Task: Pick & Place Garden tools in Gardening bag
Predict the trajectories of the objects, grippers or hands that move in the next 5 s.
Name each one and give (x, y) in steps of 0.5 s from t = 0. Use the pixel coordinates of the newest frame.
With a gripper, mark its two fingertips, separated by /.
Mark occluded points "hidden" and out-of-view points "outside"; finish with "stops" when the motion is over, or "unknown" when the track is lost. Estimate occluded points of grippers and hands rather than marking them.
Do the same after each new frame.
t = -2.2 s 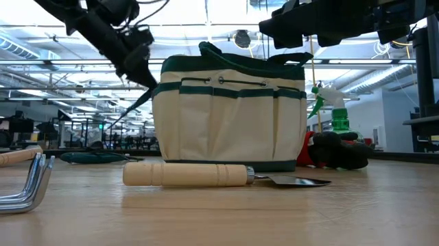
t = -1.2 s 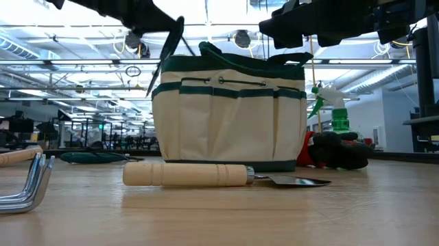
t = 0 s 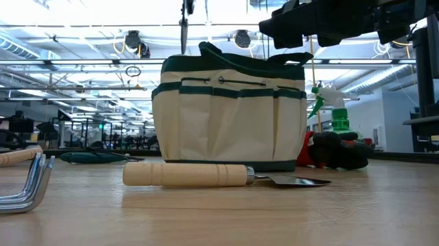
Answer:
cream and green canvas gardening bag: (229, 112) (229, 112) (229, 112) (229, 112) (218, 112) (202, 113) (184, 114) (178, 115) (168, 118) (170, 118) (175, 117)
green-handled garden snips: (186, 8) (193, 19) (199, 29) (206, 40) (197, 62) (188, 84) (181, 105) (177, 122) (174, 135) (174, 137) hidden
robot's left gripper: outside outside (206, 12)/(206, 9) (209, 11)/(210, 8) (208, 21)/(208, 19) (196, 57)/(196, 56) (190, 75)/(190, 73) (190, 88)/(189, 87) (197, 114)/(196, 114) (197, 115)/(196, 113) (208, 100)/(208, 98)
robot's right gripper: (280, 17)/(260, 26) (280, 17)/(261, 26) (280, 17)/(261, 26) (281, 18)/(261, 27) (281, 19)/(261, 27) (281, 19)/(261, 27) (281, 19)/(261, 28) (283, 25)/(263, 33) (283, 26)/(263, 34) (283, 26)/(263, 34) (253, 56)/(248, 56)

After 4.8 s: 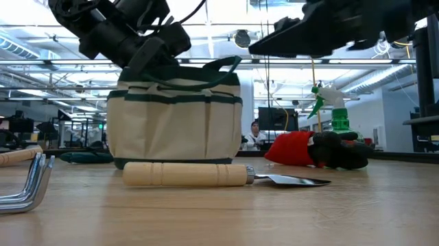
robot's left gripper: (205, 106)/(204, 103) (213, 92)/(212, 88) (217, 82)/(216, 76) (222, 65)/(221, 59) (218, 39)/(216, 32) (217, 43)/(216, 36) (217, 45)/(216, 39) stops
robot's right gripper: (259, 47)/(250, 50) (249, 57)/(247, 56) (245, 56)/(245, 56) (251, 49)/(252, 50) (261, 63)/(263, 62) (263, 66)/(265, 67) (271, 72)/(273, 73) (276, 108)/(279, 108) (280, 122)/(279, 123) (287, 137)/(286, 137) (290, 152)/(289, 151)

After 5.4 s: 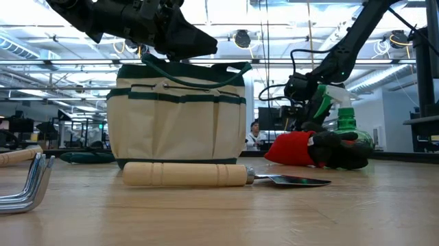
cream and green canvas gardening bag: (176, 115) (176, 115) (176, 115) (176, 115) (176, 115) (176, 115) (176, 115) (176, 115) (176, 115) (176, 115) (189, 112)
wooden-handled garden tool: hidden hidden hidden (288, 112) (270, 77) (252, 35) (242, 14) (225, 29) (208, 44) (207, 67) hidden
robot's left gripper: (216, 48)/(215, 42) (216, 48)/(215, 42) (215, 46)/(214, 39) (214, 41)/(213, 34) (199, 28)/(197, 21) (173, 48)/(171, 43) (137, 50)/(133, 45) (100, 80)/(94, 75) (102, 99)/(96, 96) (114, 101)/(108, 100) (130, 90)/(124, 88)
robot's right gripper: (293, 157)/(292, 155) (293, 157)/(292, 156) (288, 140)/(288, 139) (280, 107)/(280, 106) (265, 76)/(265, 76) (243, 23)/(243, 24) outside outside (199, 20)/(199, 24) (196, 54)/(196, 57) (203, 85)/(202, 87)

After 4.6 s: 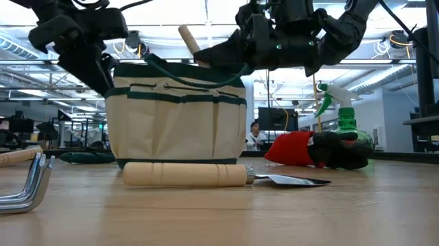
cream and green canvas gardening bag: (176, 115) (192, 111) (197, 115) (202, 119) (206, 121) (225, 122) (238, 122) stops
red and black gardening gloves: (318, 150) (318, 150) (318, 150) (318, 150) (318, 150) (320, 150) (327, 150) stops
robot's left gripper: (119, 98)/(113, 96) (131, 89)/(125, 87) (133, 88)/(129, 86) (145, 77)/(142, 73) (147, 74)/(143, 71) (170, 44)/(167, 39) (169, 46)/(166, 42) (166, 52)/(163, 48) (134, 93)/(135, 90) (127, 102)/(130, 100) (115, 131)/(119, 129)
robot's right gripper: (197, 58)/(196, 61) (203, 85)/(202, 87) (203, 70)/(202, 69) (212, 96)/(210, 95) (214, 90)/(213, 90) (229, 102)/(228, 103) (241, 116)/(239, 115) (241, 116)/(237, 116) (239, 114)/(235, 114) (236, 110)/(233, 110) (236, 110)/(233, 110)

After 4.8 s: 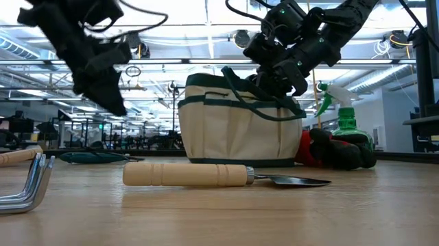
green-handled pruning shears: (100, 157) (100, 157) (100, 157) (99, 157) (101, 157) (104, 157) (109, 154) (134, 127) (161, 96) (178, 69) (188, 50)
robot's left gripper: (122, 116)/(126, 115) (116, 139)/(121, 137) (108, 150)/(112, 148) (99, 158)/(104, 157) (96, 164)/(100, 164) (99, 165)/(101, 165) (113, 157)/(115, 156) (137, 134)/(139, 133) (166, 93)/(167, 92) (179, 67)/(181, 66) (186, 51)/(187, 50)
robot's right gripper: (236, 110)/(233, 110) (234, 107)/(231, 108) (231, 101)/(228, 102) (225, 86)/(221, 89) (216, 65)/(212, 68) (213, 58)/(210, 62) (215, 50)/(212, 56) (227, 44)/(224, 51) (234, 50)/(229, 57) stops

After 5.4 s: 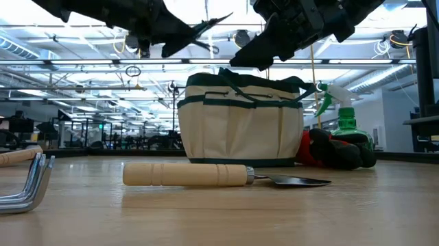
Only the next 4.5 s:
cream and green canvas gardening bag: (240, 120) (240, 120) (240, 120) (240, 120) (238, 120) (236, 121) (233, 121) (226, 121) (215, 120) (203, 120)
green-handled pruning shears: (194, 36) (209, 35) (220, 42) (238, 59) (247, 71) (241, 80) (235, 87) hidden hidden hidden
robot's left gripper: (193, 35)/(194, 32) (208, 31)/(209, 28) (219, 40)/(221, 37) (245, 56)/(246, 54) (243, 86)/(244, 84) (239, 79)/(241, 77) (230, 96)/(231, 95) (224, 108)/(224, 108) (210, 91)/(211, 90) (192, 101)/(192, 101)
robot's right gripper: (237, 55)/(232, 62) (257, 47)/(251, 55) (285, 45)/(277, 55) (287, 41)/(280, 52) (296, 51)/(288, 61) (297, 53)/(288, 63) (307, 71)/(298, 80) (306, 71)/(297, 79) (306, 70)/(296, 79) (303, 68)/(294, 76)

